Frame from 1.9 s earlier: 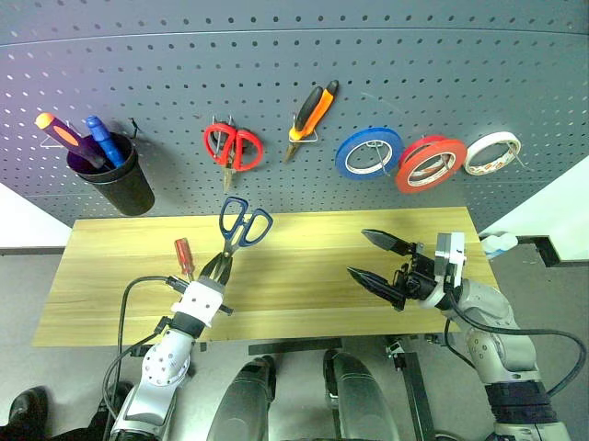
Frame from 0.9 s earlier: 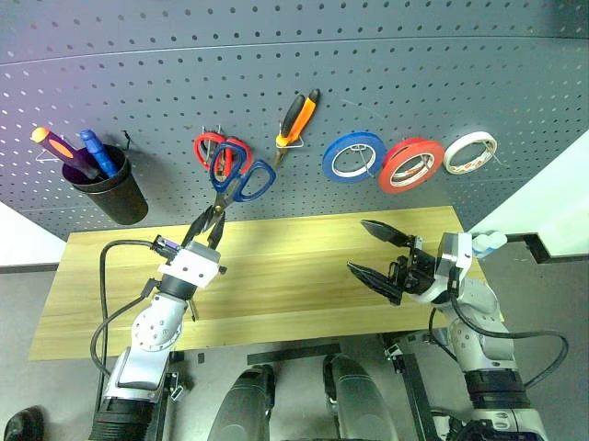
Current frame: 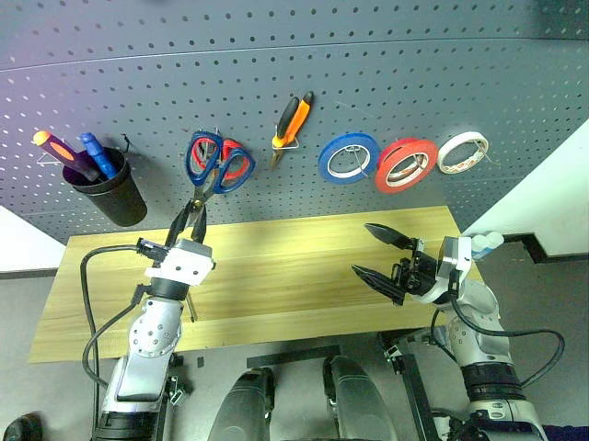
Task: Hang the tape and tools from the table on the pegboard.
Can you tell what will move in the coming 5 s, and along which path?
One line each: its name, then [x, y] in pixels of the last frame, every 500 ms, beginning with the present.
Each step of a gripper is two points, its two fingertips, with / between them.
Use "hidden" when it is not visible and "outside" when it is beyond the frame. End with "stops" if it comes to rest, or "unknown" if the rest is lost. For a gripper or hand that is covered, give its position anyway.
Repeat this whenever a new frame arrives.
blue-handled scissors: [212, 176] [209, 189] [206, 202] [204, 209] [208, 190] [215, 178] [219, 177] [220, 174] [222, 170] [221, 164] [221, 162]
red-handled screwdriver: [182, 278] [182, 278] [182, 278] [182, 278] [182, 278] [182, 278] [182, 278] [182, 277] [182, 272] [180, 267] [179, 265]
left gripper: [192, 201]/[204, 206] [191, 212]/[203, 217] [190, 223]/[202, 227] [189, 228]/[201, 232] [193, 212]/[205, 216] [196, 207]/[218, 216] [186, 225]/[221, 237] [162, 249]/[203, 258] [145, 257]/[187, 263] [138, 264]/[182, 269] [150, 261]/[190, 264]
right gripper: [352, 266]/[364, 224] [350, 261]/[363, 221] [348, 257]/[362, 218] [346, 254]/[361, 214] [344, 253]/[360, 215] [343, 253]/[360, 215] [342, 260]/[355, 218] [339, 271]/[348, 226] [341, 280]/[349, 235] [342, 289]/[349, 243] [342, 291]/[350, 245]

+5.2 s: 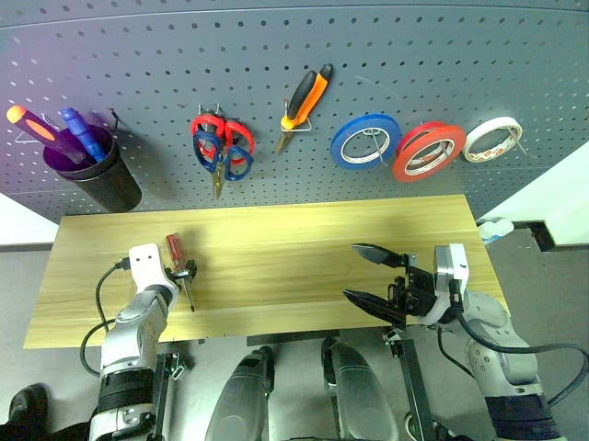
blue-handled scissors: [221, 162] [217, 164] [221, 163] [222, 163] [222, 163] [224, 166] [225, 171] [226, 176] stops
red-handled screwdriver: [179, 264] [178, 266] [172, 269] [175, 265] [178, 262] [161, 234] [130, 180] [99, 125] [78, 84] [90, 106] [128, 156]
left gripper: [155, 259]/[192, 261] [166, 267]/[185, 265] [167, 267]/[178, 265] [170, 264]/[183, 263] [173, 260]/[188, 262] [156, 234]/[173, 236] [122, 179]/[144, 181] [89, 123]/[115, 127] [68, 87]/[96, 92] [79, 101]/[106, 106] [73, 132]/[139, 140]
right gripper: [342, 291]/[351, 245] [344, 287]/[353, 243] [343, 280]/[352, 235] [341, 278]/[350, 232] [339, 275]/[347, 229] [339, 269]/[347, 224] [340, 261]/[348, 217] [341, 252]/[349, 210] [343, 245]/[352, 205] stops

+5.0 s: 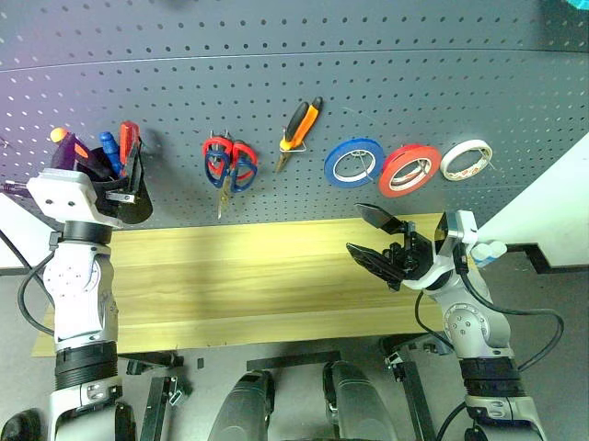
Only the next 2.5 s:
red-handled screwdriver: [128, 156] [126, 157] [132, 159] [138, 162] stops
left gripper: [73, 132]/[139, 140] [135, 152]/[192, 166] [167, 220]/[213, 232] [176, 283]/[213, 289] [177, 292]/[212, 295] [179, 298]/[214, 300]
right gripper: [346, 243]/[355, 204] [344, 228]/[358, 196] [358, 245]/[385, 227] [376, 281]/[413, 277] stops

